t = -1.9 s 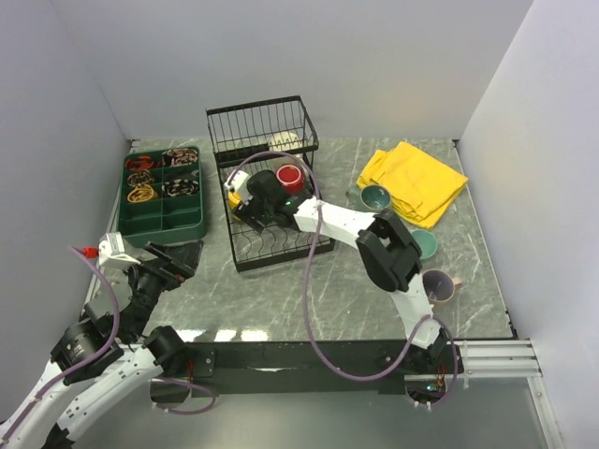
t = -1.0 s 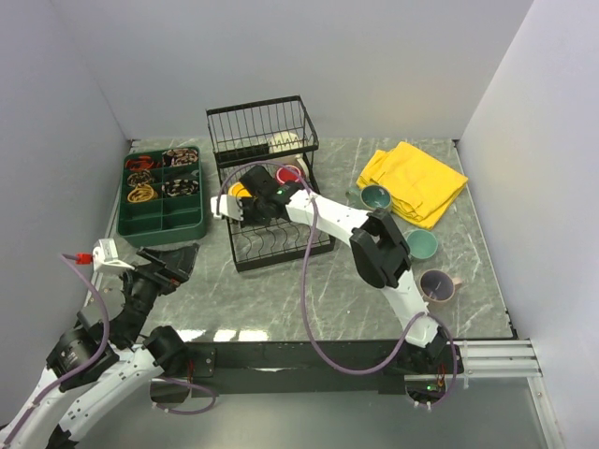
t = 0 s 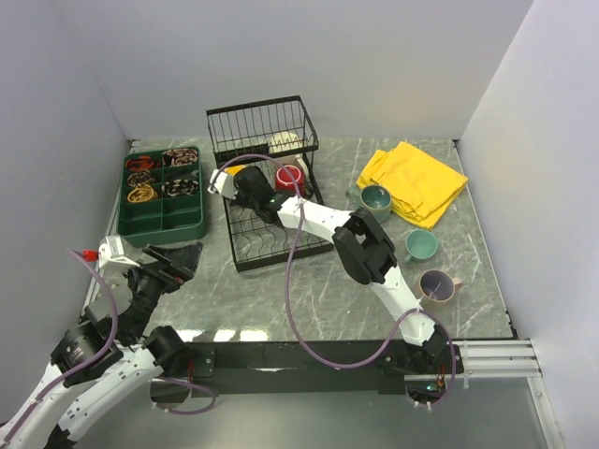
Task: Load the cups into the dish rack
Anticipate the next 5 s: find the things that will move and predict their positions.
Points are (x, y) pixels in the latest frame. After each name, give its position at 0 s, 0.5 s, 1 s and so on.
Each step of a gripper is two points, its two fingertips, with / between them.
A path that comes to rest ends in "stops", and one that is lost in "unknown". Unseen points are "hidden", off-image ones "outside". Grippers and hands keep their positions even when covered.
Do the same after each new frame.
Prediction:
speckled teal mug: (373, 204) (373, 204) (373, 204) (373, 204) (373, 204) (373, 204) (370, 203) (363, 198) (357, 201) (355, 201) (364, 192)
robot's left gripper: (180, 254)/(199, 242) (183, 254)/(203, 242) (189, 253)/(207, 243) (208, 246)/(228, 240) (228, 247)/(249, 243) (237, 250)/(257, 245) (239, 256)/(259, 251) (250, 260)/(266, 252) (260, 262)/(271, 251) (261, 262)/(271, 250) (265, 264)/(273, 247)
robot's right gripper: (250, 194)/(252, 188) (255, 204)/(257, 196) (273, 221)/(274, 206) (357, 213)/(372, 190) (389, 207)/(417, 197) (386, 187)/(408, 191) (380, 200)/(396, 201) (380, 198)/(381, 198) (370, 199)/(375, 199) (365, 202)/(373, 201) (372, 207)/(372, 207)

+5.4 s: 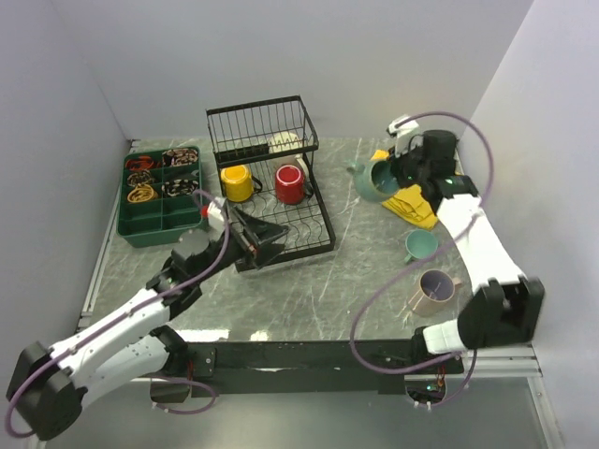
speckled teal mug: (375, 181) (374, 177) (348, 197) (326, 207) (321, 208) (319, 207) (316, 208) (295, 204) (270, 207) (256, 203) (255, 199)
robot's left gripper: (284, 246)/(288, 228) (311, 232)/(305, 221) (314, 239)/(305, 229) (316, 240)/(310, 230) (319, 236)/(311, 228) (318, 239)/(314, 235) (315, 244)/(314, 242) (296, 236)/(297, 235) (266, 236)/(270, 236) (249, 233)/(254, 233) (249, 218)/(254, 218)
robot's right gripper: (392, 170)/(393, 170) (389, 157)/(390, 155) (353, 182)/(354, 181) (337, 185)/(338, 184) (336, 183)/(337, 182) (333, 182)/(334, 181) (325, 198)/(346, 177) (326, 215)/(349, 189) (342, 217)/(368, 187) (352, 216)/(383, 187) (356, 217)/(389, 189)

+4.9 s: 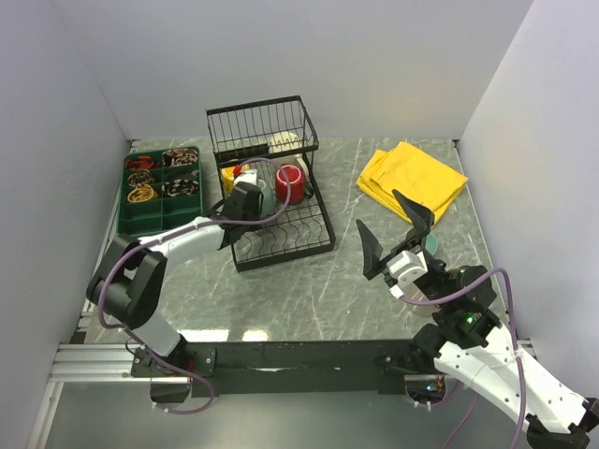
tall pink mug: (432, 293) (432, 293) (432, 293) (432, 293) (432, 293) (432, 293) (432, 293) (432, 293) (419, 289) (390, 213) (376, 156)
robot's left gripper: (249, 218)/(254, 218) (241, 223)/(254, 223) (233, 215)/(256, 214) (216, 199)/(248, 196) (219, 228)/(248, 229) (225, 240)/(250, 240) (228, 244)/(251, 244) (230, 246)/(253, 244) (235, 248)/(256, 246) (265, 238)/(274, 238) (318, 198)/(317, 203)
robot's right gripper: (356, 217)/(388, 189) (355, 219)/(387, 191) (353, 224)/(382, 195) (367, 234)/(385, 201) (406, 254)/(427, 229) (436, 280)/(460, 266) (434, 285)/(452, 270) (428, 283)/(429, 273) (417, 278)/(418, 276) (395, 207)/(398, 207) (383, 159)/(384, 160)

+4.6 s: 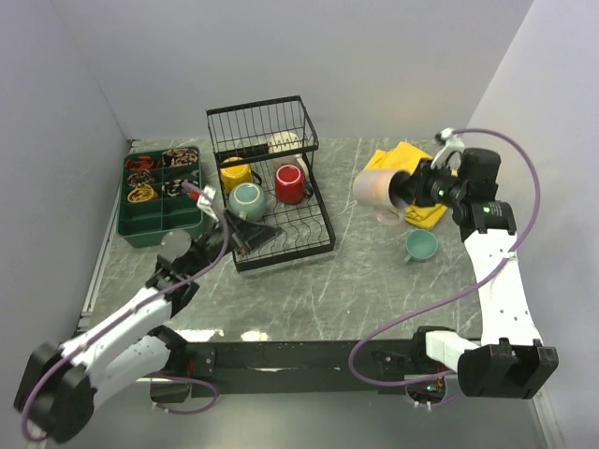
tall pink mug: (382, 191) (372, 153) (358, 156) (356, 153) (356, 147) (351, 152) (321, 150) (298, 175) (288, 201) (289, 201) (294, 194)
robot's left gripper: (276, 229)/(282, 228) (330, 184)/(329, 189) (368, 181)/(363, 178) (372, 189)/(370, 186) (367, 180)/(366, 180) (360, 187)/(359, 187) (329, 183)/(329, 183) (304, 207)/(305, 207) (292, 230)/(294, 229) (294, 232)/(296, 230) (295, 222)/(299, 221)
robot's right gripper: (395, 189)/(397, 189) (381, 152)/(382, 154) (363, 162)/(363, 163) (360, 158)/(361, 160) (359, 153)/(359, 155) (352, 158)/(355, 162) (352, 172)/(360, 172) (358, 190)/(370, 184) (359, 196)/(372, 190) (361, 198)/(374, 193) (363, 197)/(376, 192)

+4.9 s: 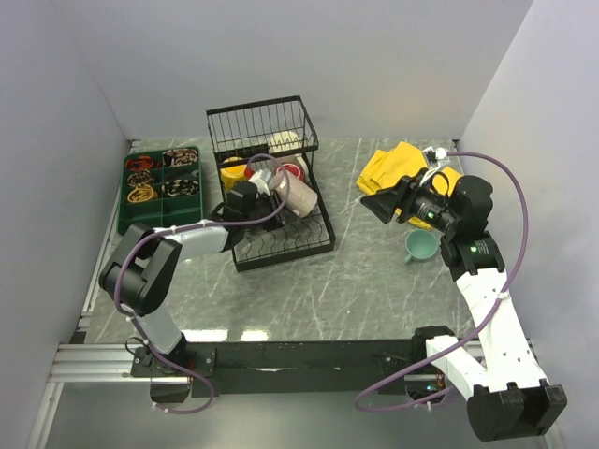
tall pink mug: (293, 194) (301, 199) (305, 202) stops
mint green floral cup: (421, 245) (421, 245) (421, 245) (421, 245) (421, 245) (421, 245) (420, 245) (415, 231) (400, 189) (364, 193) (353, 188)
robot's left gripper: (295, 220)/(299, 218) (295, 224)/(300, 225) (290, 224)/(301, 226) (283, 212)/(308, 218) (256, 206)/(286, 210) (235, 235)/(258, 234) (247, 251)/(262, 247) (289, 243)/(291, 231) (336, 213)/(326, 202) (353, 222)/(342, 213) (350, 225)/(335, 220)
robot's right gripper: (362, 197)/(376, 192) (363, 199)/(377, 193) (365, 199)/(379, 194) (371, 205)/(388, 196) (410, 227)/(434, 224) (428, 242)/(447, 244) (428, 246)/(432, 247) (419, 235)/(420, 235) (410, 162)/(410, 162) (367, 170)/(367, 169) (359, 165)/(359, 164)

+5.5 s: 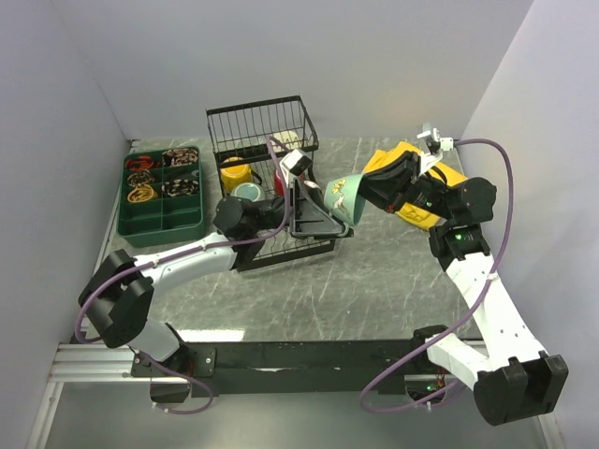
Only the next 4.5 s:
mint green floral cup: (345, 200) (345, 201) (343, 200) (310, 211) (282, 221) (275, 225) (271, 230) stops
robot's left gripper: (352, 232)/(343, 229) (353, 236)/(349, 234) (349, 233)/(348, 233) (316, 229)/(317, 229) (271, 246)/(273, 247) (258, 242)/(260, 243) (255, 248)/(257, 249) (252, 242)/(260, 247) (228, 207)/(260, 218) (167, 209)/(203, 205)
robot's right gripper: (348, 181)/(348, 180) (348, 182)/(348, 181) (343, 200)/(347, 181) (352, 218)/(361, 190) (370, 252)/(386, 228) (381, 251)/(400, 229) (383, 252)/(402, 229) (385, 251)/(404, 228) (394, 243)/(419, 225) (469, 199)/(508, 211)

